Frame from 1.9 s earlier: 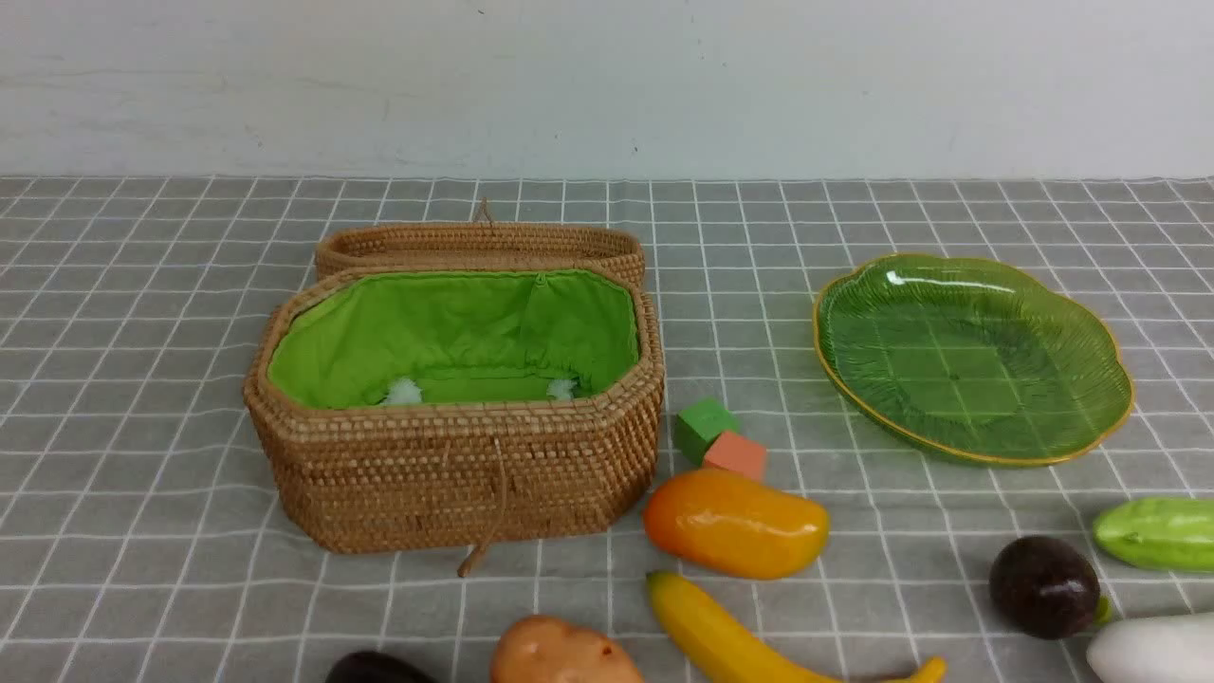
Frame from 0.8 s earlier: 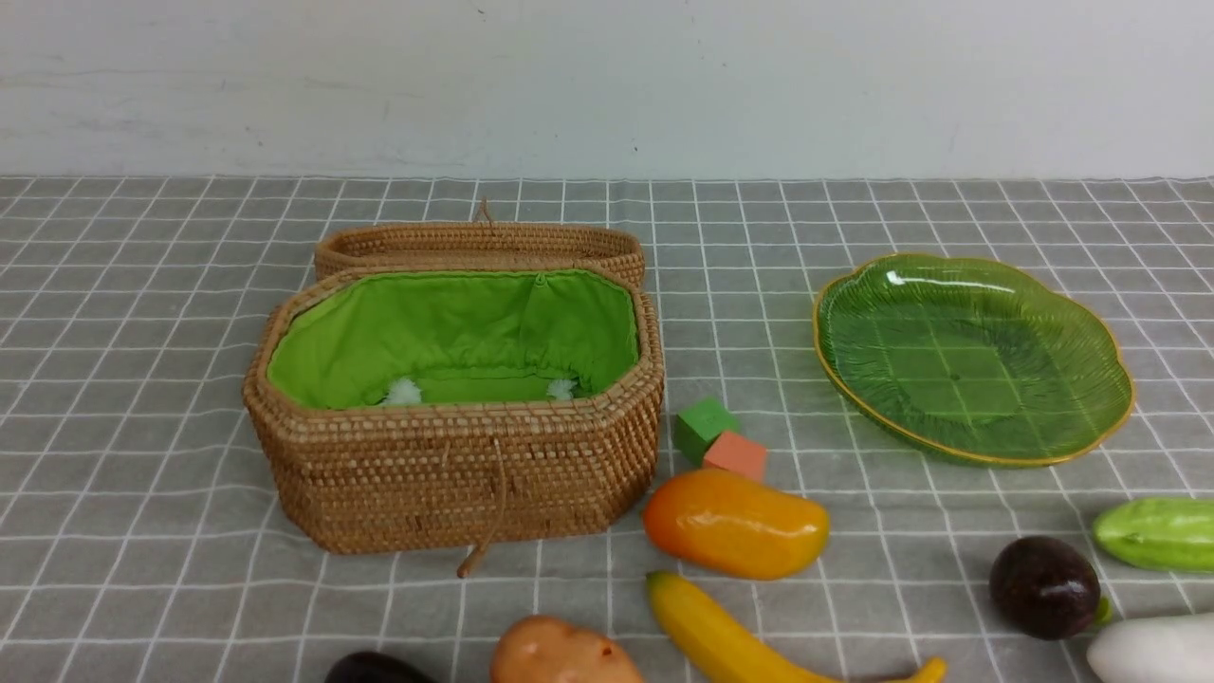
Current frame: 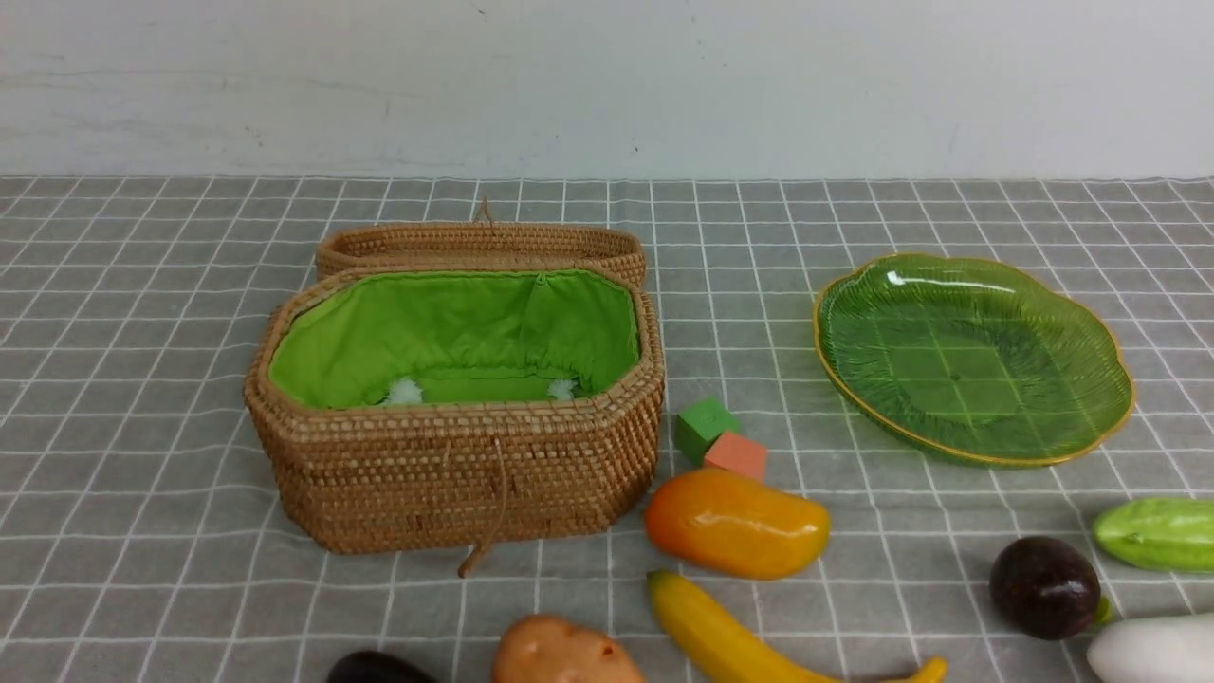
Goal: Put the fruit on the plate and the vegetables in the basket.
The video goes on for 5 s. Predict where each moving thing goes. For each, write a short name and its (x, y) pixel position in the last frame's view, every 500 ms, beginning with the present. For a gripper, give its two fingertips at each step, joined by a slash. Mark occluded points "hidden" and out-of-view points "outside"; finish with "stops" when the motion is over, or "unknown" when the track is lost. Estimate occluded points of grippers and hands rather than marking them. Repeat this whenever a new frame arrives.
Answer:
purple eggplant: (379, 672) (379, 672) (379, 672) hidden (353, 370) (425, 258) (448, 397) hidden hidden hidden hidden
robot's left gripper: outside (35, 415)/(87, 397) outside/(385, 654) outside (234, 385)/(295, 305) (338, 267)/(375, 199) (327, 290)/(391, 219) (234, 460)/(347, 445) (448, 646)/(570, 627) (516, 676)/(615, 628) outside/(607, 652)

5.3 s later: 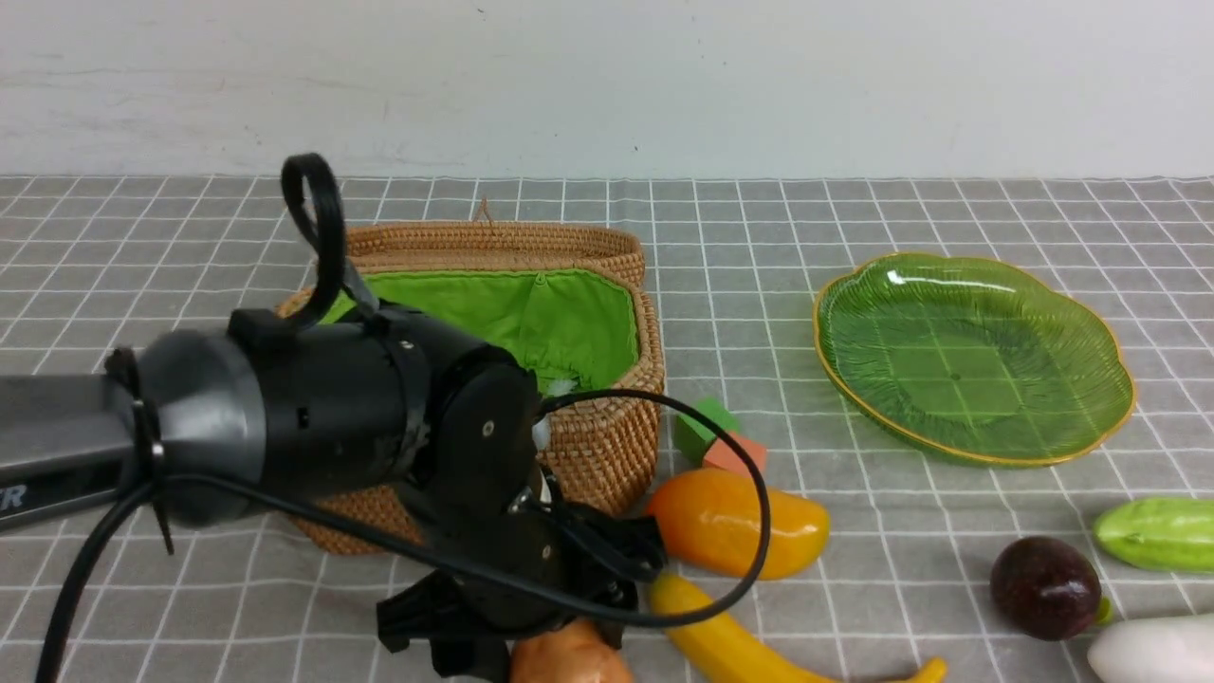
brown potato: (567, 662) (512, 482) (421, 277) (426, 343) (438, 370) stops
robot's left gripper: (517, 669)/(608, 639) (505, 458)/(597, 416) (352, 279)/(427, 231) (351, 307)/(437, 264) (354, 236)/(428, 218) (156, 169)/(156, 169) outside outside outside outside outside

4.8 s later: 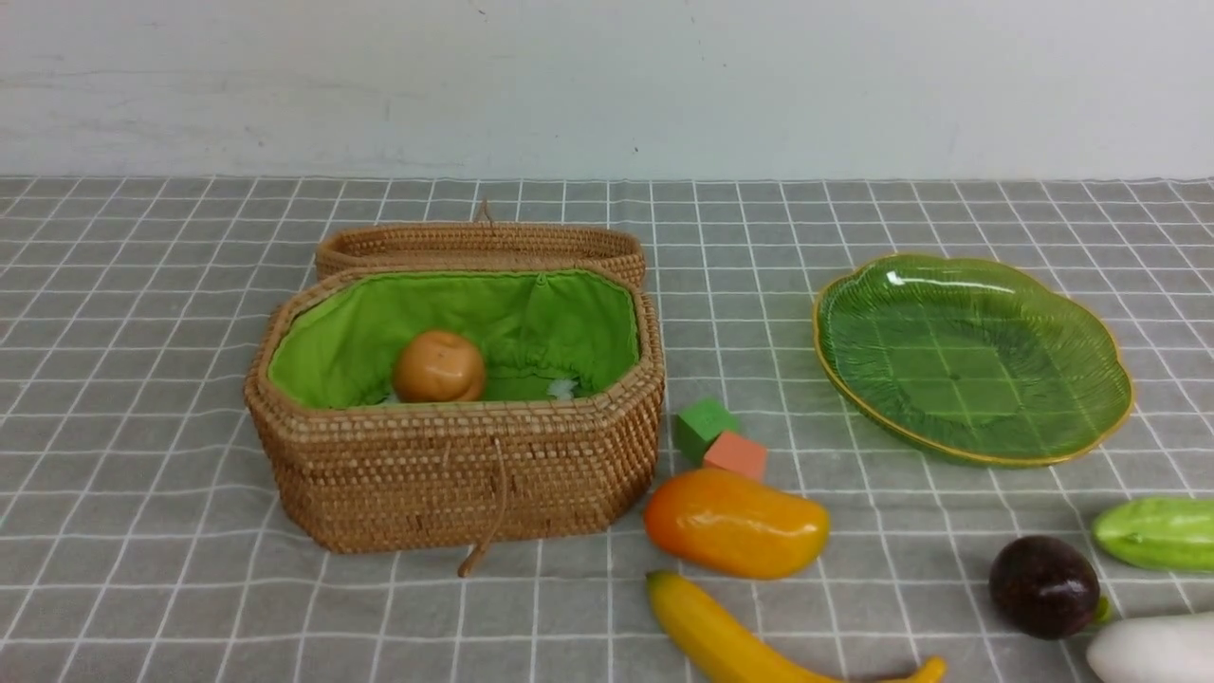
yellow banana: (755, 653) (755, 653) (755, 653) (755, 653) (755, 653) (760, 652) (780, 586) (797, 329) (846, 340) (888, 351) (896, 363)
orange mango: (736, 524) (736, 524) (736, 524) (736, 524) (736, 524) (740, 519) (766, 497) (808, 491) stops
orange cube: (734, 461) (734, 461) (734, 461) (734, 461) (734, 461) (738, 458) (758, 443) (776, 423) stops
robot's right gripper: outside outside outside outside (1085, 523)/(1123, 513) (815, 681)/(859, 597) outside (841, 259)/(883, 259) (895, 265)/(930, 285) (864, 284)/(925, 315) (754, 367)/(826, 370)

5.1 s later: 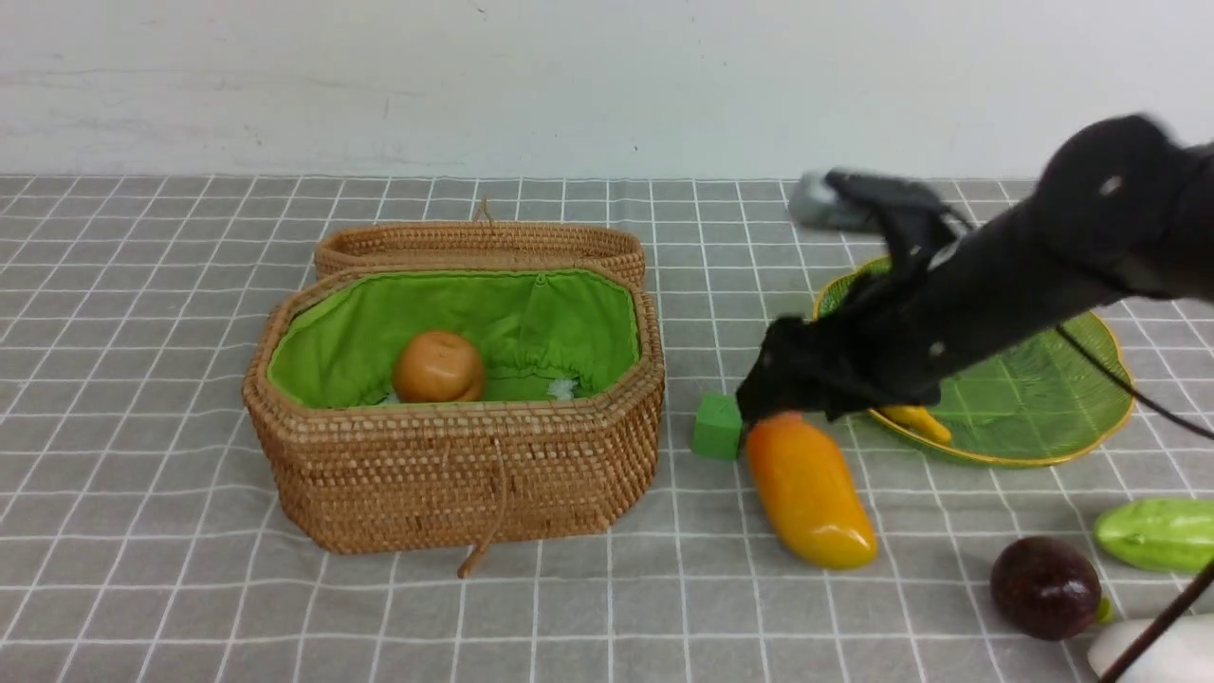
orange mango: (808, 491) (823, 505) (860, 473) (905, 425) (950, 377) (966, 365) stops
green cucumber: (1165, 533) (1165, 533) (1165, 533) (1165, 533) (1165, 533) (1165, 533) (1165, 533) (1177, 524) (1170, 292) (999, 251) (772, 310)
robot's right gripper: (743, 411)/(817, 405) (764, 496)/(840, 473) (815, 396)/(896, 376) (989, 304)/(1067, 322) (987, 316)/(1077, 334) (1169, 411)/outside (1200, 478)/outside (1166, 515)/outside outside (664, 53)/(729, 53) (515, 259)/(571, 248)

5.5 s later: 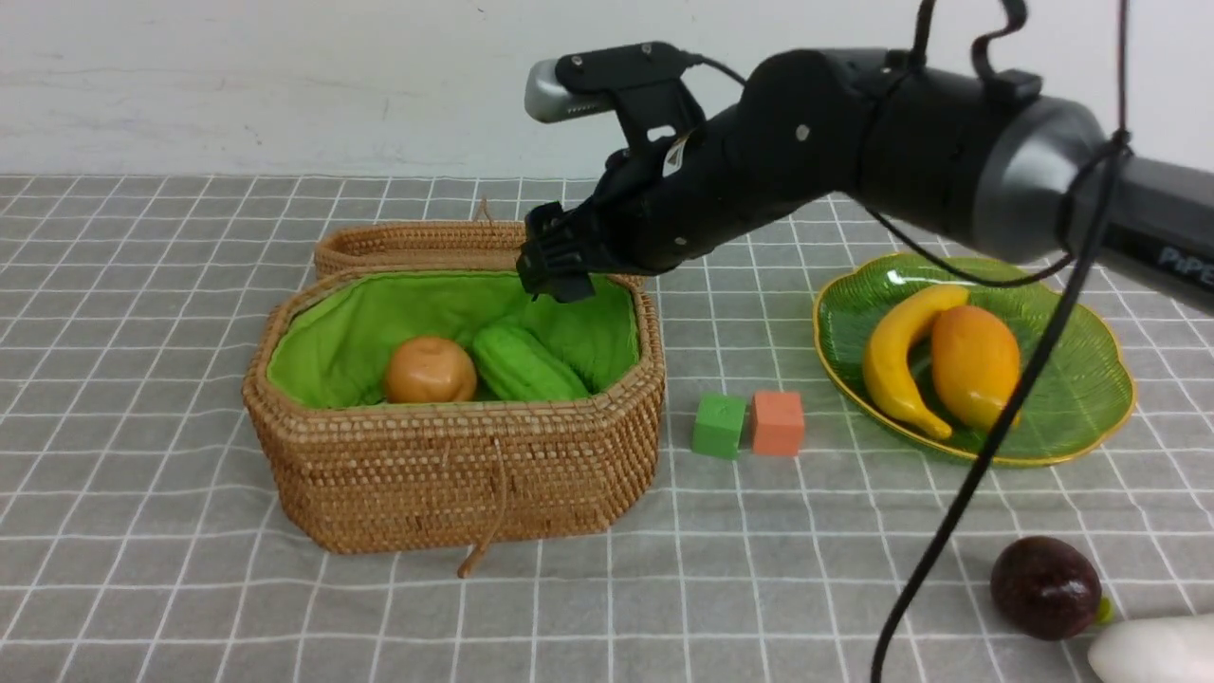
white radish: (1165, 651) (1165, 651) (1165, 651) (1185, 623) (1028, 497) (606, 222) (444, 262) (474, 374) (448, 396) stops
robot's right gripper: (529, 275)/(617, 244) (1084, 179)/(1199, 218) (1209, 588)/outside (1190, 645)/outside (1201, 335)/outside (550, 129)/(621, 103) (400, 273)/(459, 247) (463, 328)/(524, 282) (863, 210)/(935, 185) (1033, 507)/(1118, 481) (1016, 587)/(1078, 565)

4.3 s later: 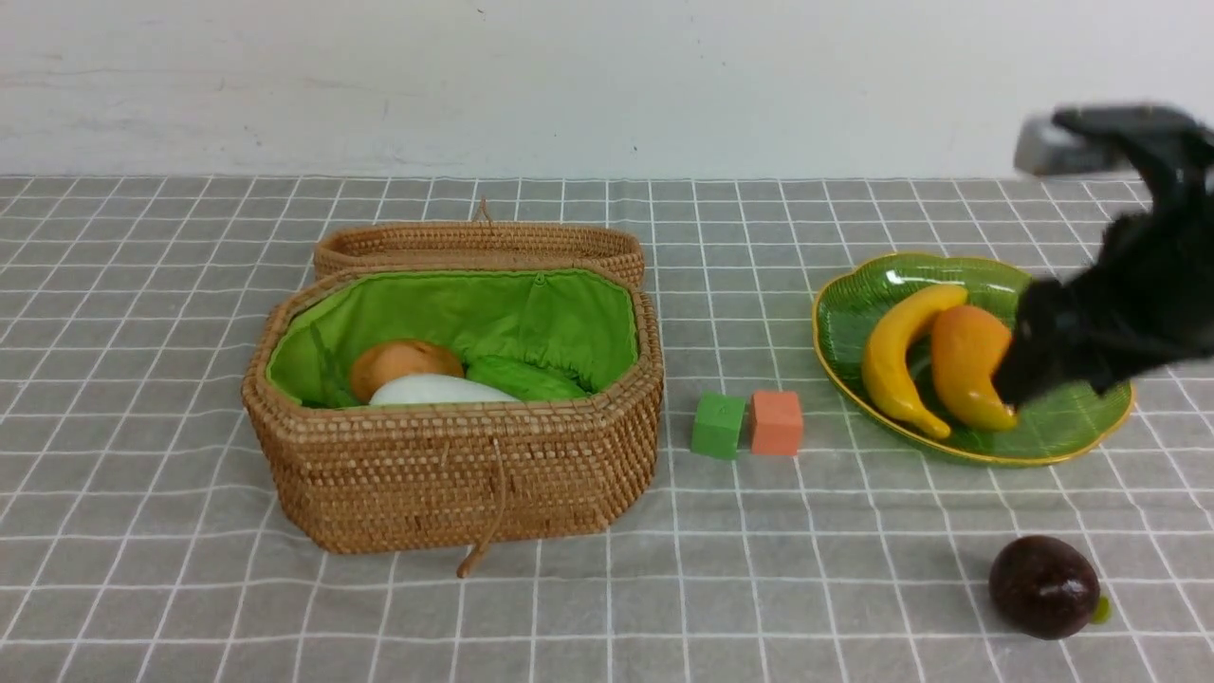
dark purple mangosteen: (1045, 586) (1045, 586) (1041, 579) (1049, 596) (1049, 599) (1049, 369) (1054, 320) (1050, 350) (1045, 385) stops
robot's right gripper: (997, 377)/(1076, 362) (1013, 570)/(1095, 546) (1037, 539)/(1063, 530) (1031, 429)/(1042, 425) (1002, 587)/(1092, 556) (1004, 406)/(1074, 375) (1024, 306)/(1095, 291) (1023, 315)/(1119, 308) outside outside outside

